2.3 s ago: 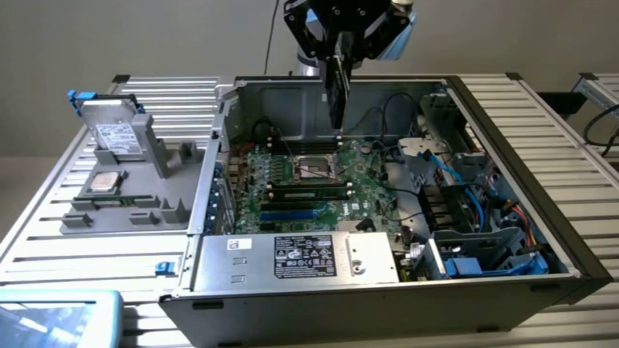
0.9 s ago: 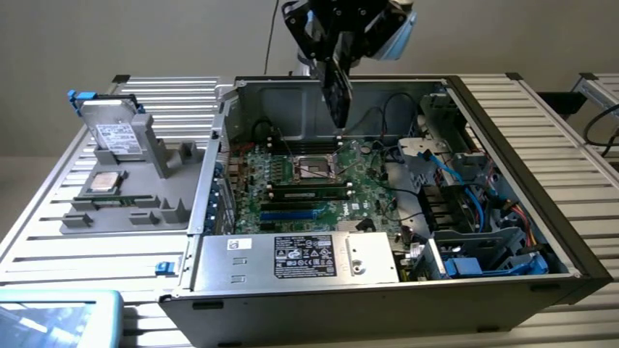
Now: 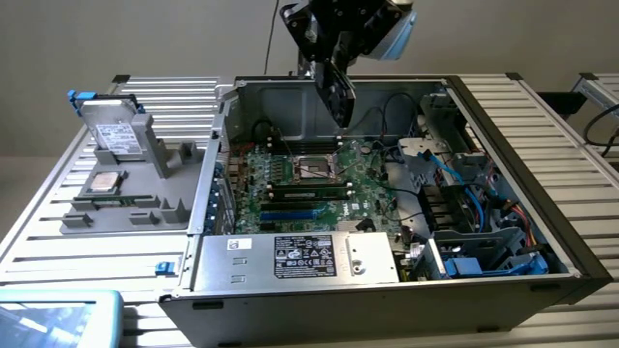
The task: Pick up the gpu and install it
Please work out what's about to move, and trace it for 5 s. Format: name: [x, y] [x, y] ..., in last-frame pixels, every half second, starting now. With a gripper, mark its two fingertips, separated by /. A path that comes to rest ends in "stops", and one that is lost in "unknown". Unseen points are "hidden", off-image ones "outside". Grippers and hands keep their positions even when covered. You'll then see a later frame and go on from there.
green graphics card with black cooler: [330, 83] [327, 83] [325, 83] [322, 82] [319, 82] [317, 82] [315, 83] [314, 83] [314, 85] stops
gripper: [334, 80]/[321, 81] [332, 80]/[320, 82] [330, 80]/[318, 83] [328, 81]/[317, 84] [326, 81]/[316, 85] [324, 82]/[315, 87] [323, 82]/[314, 88] [323, 83]/[316, 89] [324, 84]/[317, 91] [324, 85]/[319, 92] [326, 87]/[322, 94]

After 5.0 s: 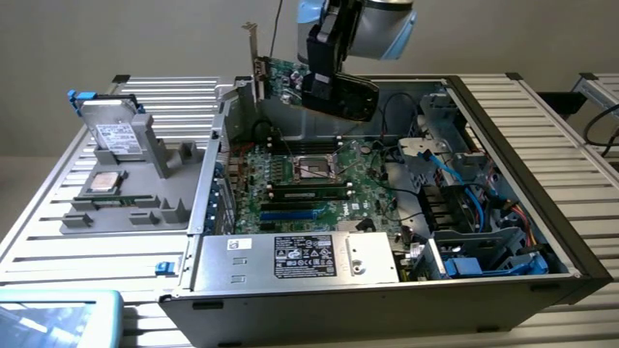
green graphics card with black cooler: [315, 89] [317, 92] [318, 95] [320, 98] [321, 99] [321, 101] [321, 102] [320, 103] stops
gripper: [326, 87]/[322, 94] [327, 89]/[324, 97] [329, 91]/[327, 99] [330, 93]/[329, 101] [331, 95]/[331, 103] [331, 96]/[331, 104] stops

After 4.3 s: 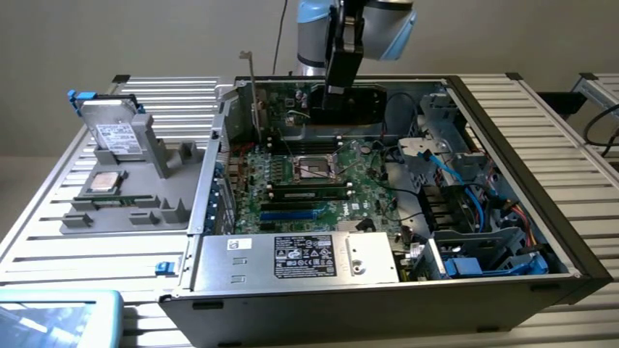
green graphics card with black cooler: [320, 104] [319, 105] [316, 107] [311, 111] [308, 116] [307, 121] [306, 127] [305, 131] [304, 135] [304, 138] [301, 142]
gripper: [330, 99]/[331, 107] [330, 100]/[330, 108] [327, 102]/[327, 109] [320, 106]/[321, 114] [319, 112]/[319, 119] [318, 117]/[318, 125] [317, 123]/[317, 131] [315, 128]/[317, 136] [315, 131]/[316, 139] [314, 134]/[316, 142] [311, 137]/[312, 145]

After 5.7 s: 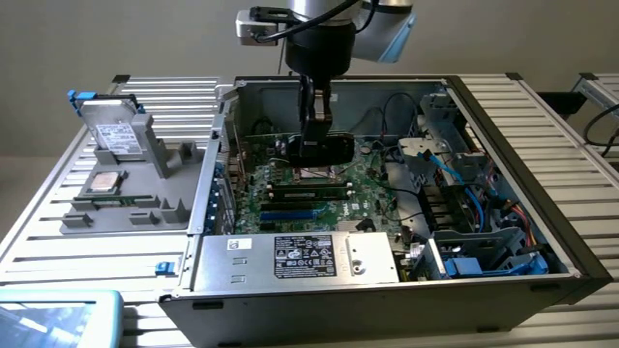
green graphics card with black cooler: [296, 151] [295, 156] [295, 160] [295, 161] [294, 167] [293, 172] [293, 177] [292, 180] [291, 184] [290, 189] [287, 193]
gripper: [306, 144]/[307, 152] [305, 149]/[306, 157] [304, 155]/[305, 163] [303, 156]/[304, 164] [302, 160]/[303, 168] [302, 166]/[303, 174] [302, 170]/[303, 179] [302, 173]/[302, 181] [300, 177]/[300, 186] [298, 183]/[299, 191] [296, 187]/[297, 196]

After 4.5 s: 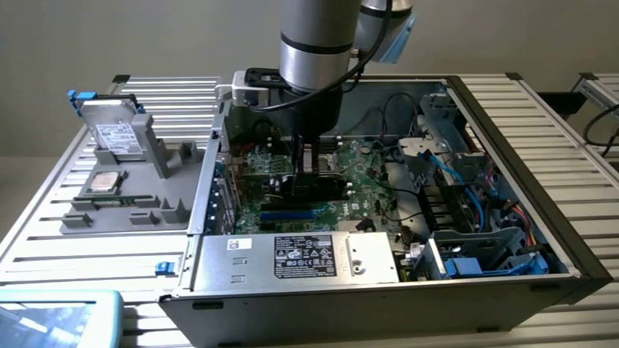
green graphics card with black cooler: [290, 189] [287, 193] [286, 196] [284, 196] stops
gripper: [298, 183]/[299, 191] [296, 187]/[297, 196] [294, 189]/[294, 198] stops

